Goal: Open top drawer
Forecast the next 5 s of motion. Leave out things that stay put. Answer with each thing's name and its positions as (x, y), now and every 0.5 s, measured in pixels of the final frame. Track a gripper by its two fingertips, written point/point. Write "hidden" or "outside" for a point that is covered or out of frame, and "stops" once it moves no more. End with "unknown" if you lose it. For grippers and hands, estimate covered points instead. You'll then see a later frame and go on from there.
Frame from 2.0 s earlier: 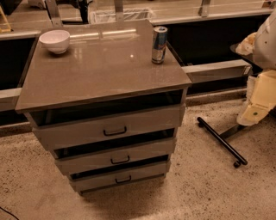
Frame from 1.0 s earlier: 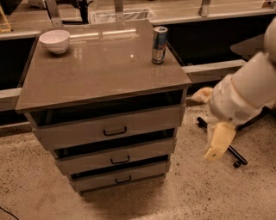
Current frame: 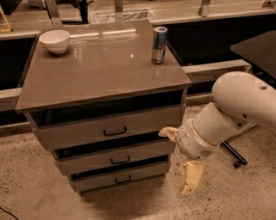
gray drawer with black handle: (110, 122) (110, 122) (110, 122) (110, 122) (110, 122) (110, 122) (110, 122) (111, 128) (112, 134) stops
robot gripper: (159, 134)/(183, 194) (144, 129)/(168, 185) (129, 125)/(154, 176) (125, 115)/(145, 164) (123, 107)/(138, 153) (119, 109)/(130, 150) (116, 111)/(122, 147) (117, 121)/(124, 152) (118, 130)/(125, 157) (123, 133)/(137, 172) (133, 143)/(147, 182)

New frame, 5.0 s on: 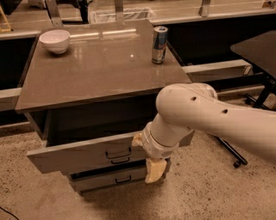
gray drawer with black handle: (113, 135) (113, 135) (113, 135) (113, 136) (113, 138) (113, 139) (114, 144) (115, 149) (116, 154) (116, 157) (116, 157)
robot gripper: (133, 143)/(147, 182) (128, 136)/(138, 161) (123, 128)/(129, 141) (120, 125)/(123, 129) (121, 131)/(123, 135) (121, 136)/(123, 140) (122, 143)/(124, 147) (125, 149)/(127, 153) (127, 156)/(130, 160) (132, 158)/(135, 162) (144, 148)/(147, 154)

